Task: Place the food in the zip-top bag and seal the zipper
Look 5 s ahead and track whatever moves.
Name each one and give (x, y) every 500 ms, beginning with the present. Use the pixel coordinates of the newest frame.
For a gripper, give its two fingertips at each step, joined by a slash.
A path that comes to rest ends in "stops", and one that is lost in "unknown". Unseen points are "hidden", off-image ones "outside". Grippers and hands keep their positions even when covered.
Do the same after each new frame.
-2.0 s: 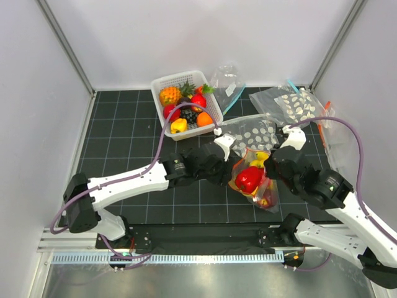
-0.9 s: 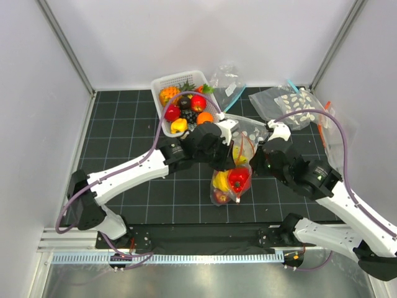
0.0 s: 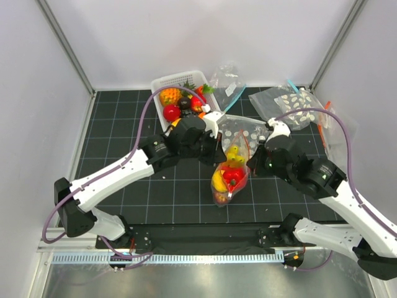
orange-zipper clear bag with toy fruit: (231, 170) (231, 175) (233, 175) (232, 174) (231, 173) (230, 173) (229, 172) (225, 168) (223, 166) (224, 165) (228, 164)
robot's left gripper: (227, 159)/(227, 159) (222, 167)/(222, 168) (223, 167)/(223, 167) (218, 164)/(218, 164) (223, 157)/(223, 157) (222, 158)/(223, 158) (221, 154)/(224, 156) (201, 158)/(215, 171) (206, 181)/(217, 198) (209, 177)/(224, 191) (222, 170)/(224, 171)
robot's right gripper: (248, 163)/(249, 163) (242, 160)/(250, 160) (242, 162)/(253, 162) (247, 158)/(247, 158) (249, 165)/(250, 165) (242, 161)/(249, 161) (241, 158)/(248, 158) (238, 148)/(239, 148) (238, 141)/(239, 142) (240, 141)/(241, 141) (245, 143)/(246, 144)

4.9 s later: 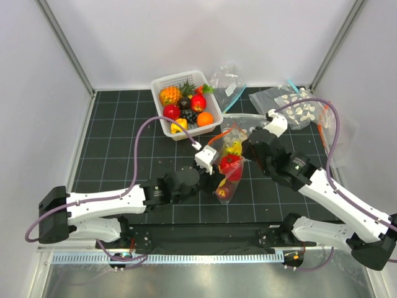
orange-zipper clear bag with toy fruit: (228, 164) (231, 162) (228, 172) (223, 173) (223, 174) (222, 176) stops
robot's left gripper: (220, 172)/(224, 174) (216, 161)/(217, 162) (213, 171)/(214, 172) (209, 167)/(210, 168) (210, 169)/(211, 170) (207, 172)/(208, 173) (203, 175)/(204, 176) (199, 175)/(199, 177) (197, 174)/(199, 177) (186, 168)/(196, 184) (194, 171)/(200, 180)
robot's right gripper: (244, 143)/(245, 143) (246, 149)/(250, 150) (253, 150)/(269, 150) (221, 158)/(234, 145) (212, 173)/(218, 147) (209, 178)/(210, 151) (201, 183)/(198, 159) (201, 175)/(200, 163) (199, 167)/(199, 167) (200, 165)/(200, 164) (205, 167)/(206, 166)

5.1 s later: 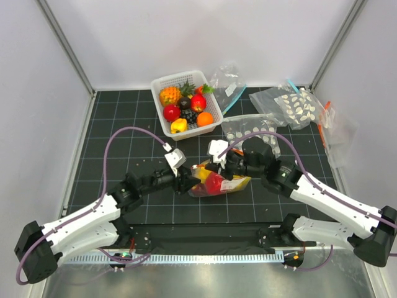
orange-zipper clear bag with toy fruit: (220, 176) (219, 177) (216, 179) (213, 181) (212, 183) (214, 184) (213, 184) (210, 183) (202, 171) (197, 165) (190, 154)
robot's left gripper: (196, 172)/(200, 179) (199, 173)/(201, 176) (201, 171)/(202, 172) (201, 173)/(202, 173) (203, 174)/(203, 174) (203, 174)/(203, 174) (200, 172)/(201, 172) (190, 160)/(190, 160) (176, 142)/(176, 142) (173, 142)/(173, 142) (159, 133)/(159, 133)
robot's right gripper: (206, 167)/(206, 166) (207, 167)/(207, 166) (208, 167)/(208, 167) (206, 176)/(209, 161) (201, 173)/(201, 159) (200, 174)/(199, 164) (198, 169)/(198, 166) (202, 164)/(202, 161) (226, 167)/(228, 165) (238, 167)/(239, 165) (223, 125)/(225, 123)

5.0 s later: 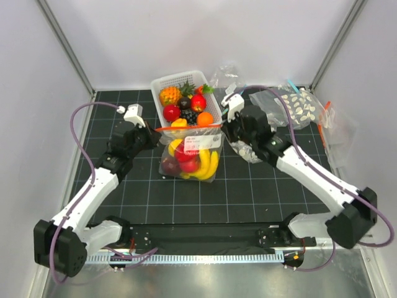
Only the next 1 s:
orange-zipper clear bag with toy fruit: (190, 153) (189, 141) (189, 148)
robot's left gripper: (159, 134)/(159, 134) (146, 124)/(165, 120) (135, 140)/(155, 141)
robot's right gripper: (223, 127)/(225, 126) (216, 104)/(239, 98) (263, 132)/(288, 138)

